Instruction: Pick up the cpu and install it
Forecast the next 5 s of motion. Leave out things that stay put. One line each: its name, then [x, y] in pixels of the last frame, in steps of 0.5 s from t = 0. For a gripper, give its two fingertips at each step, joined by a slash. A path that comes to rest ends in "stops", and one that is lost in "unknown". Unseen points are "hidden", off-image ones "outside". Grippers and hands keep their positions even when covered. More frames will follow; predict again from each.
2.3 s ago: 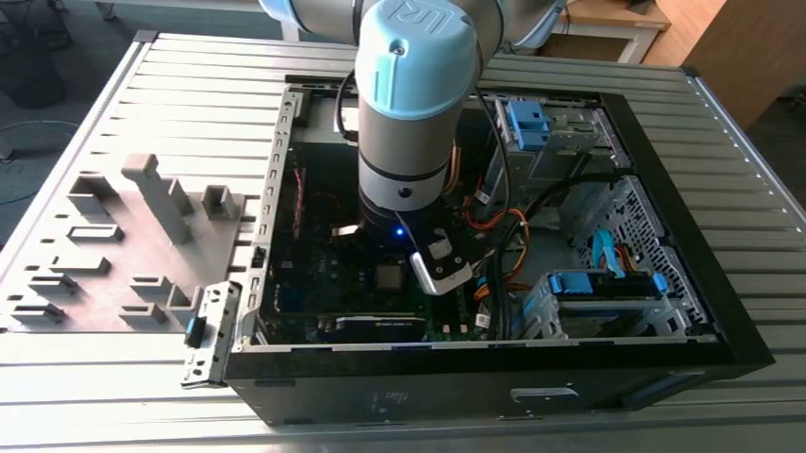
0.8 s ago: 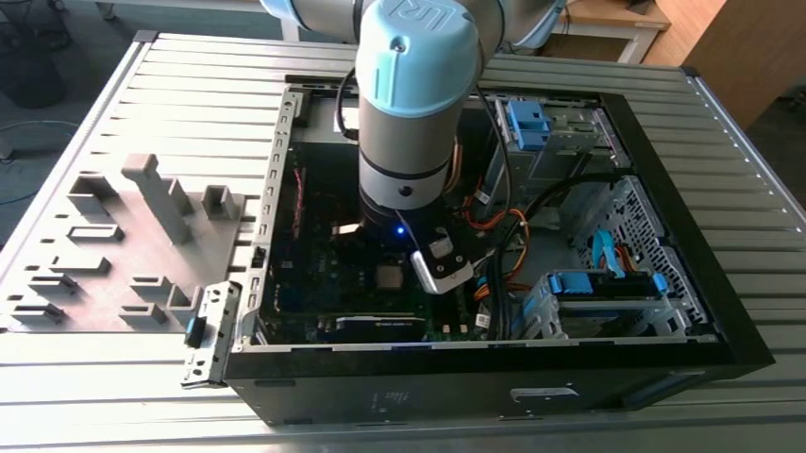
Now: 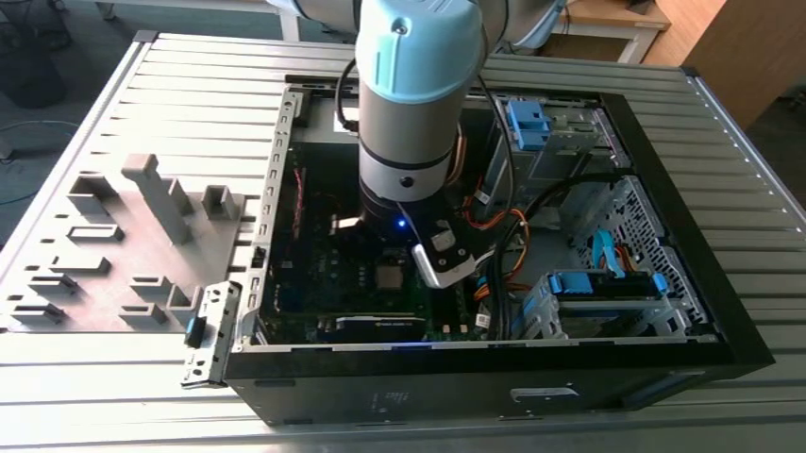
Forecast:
gripper: [411, 272]/[375, 272] [411, 269]/[376, 269] [411, 269]/[376, 268] [411, 269]/[376, 268] [401, 269]/[386, 269] [394, 269]/[393, 269] stops

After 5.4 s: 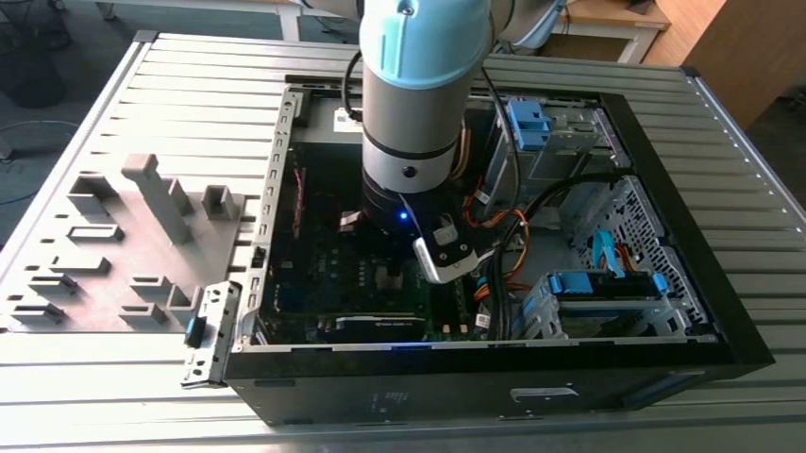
gripper: [395, 269]/[395, 269] [401, 269]/[400, 268] [404, 268]/[404, 268] [405, 266]/[404, 266] [405, 264]/[404, 264] [406, 261]/[405, 261] [407, 259]/[406, 259] [413, 258]/[413, 258] [422, 258]/[421, 258] [424, 253]/[423, 253] [424, 246]/[424, 246]

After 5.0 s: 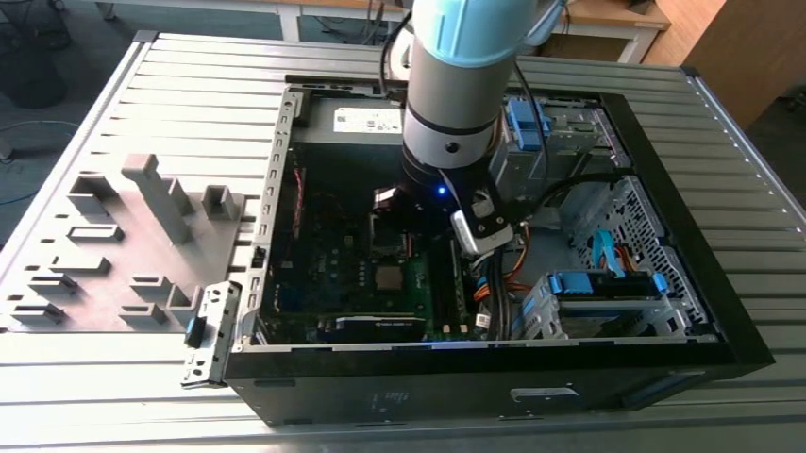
gripper: [424, 246]/[424, 246] [423, 239]/[423, 239] [423, 237]/[422, 237] [422, 234]/[422, 234] [421, 231]/[420, 231] stops

